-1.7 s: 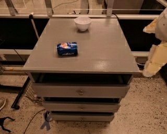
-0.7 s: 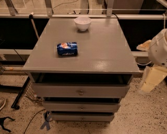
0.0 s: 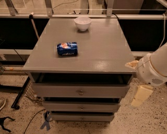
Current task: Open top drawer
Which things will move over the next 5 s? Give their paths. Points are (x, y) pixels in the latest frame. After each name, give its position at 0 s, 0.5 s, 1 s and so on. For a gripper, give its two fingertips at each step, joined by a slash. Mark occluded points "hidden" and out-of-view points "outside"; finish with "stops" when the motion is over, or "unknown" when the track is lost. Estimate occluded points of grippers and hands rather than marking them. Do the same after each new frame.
white robot gripper with yellow fingers: (125, 65)/(132, 107) (123, 68)/(129, 110) (121, 72)/(125, 112) (118, 77)/(119, 115) (114, 82)/(113, 117) (109, 80)/(108, 114) (105, 80)/(105, 112) (104, 79)/(104, 110) (103, 79)/(103, 106) (103, 80)/(102, 101) (103, 84)/(102, 97)

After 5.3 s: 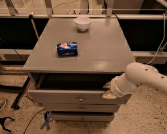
gray wooden drawer with metal knob: (81, 89) (81, 92) (81, 92) (81, 94) (80, 97) (80, 99) (80, 101) (80, 101) (80, 102) (80, 103) (80, 103)
white robot gripper with yellow fingers: (103, 87)/(103, 96) (103, 92)/(103, 101) (103, 92)/(103, 102) (104, 96)/(104, 105) (104, 100)/(104, 111) (105, 104)/(105, 115) (105, 108)/(105, 120) (106, 108)/(105, 120) (106, 108)/(105, 120) (108, 106)/(107, 126) (112, 97)/(112, 132)

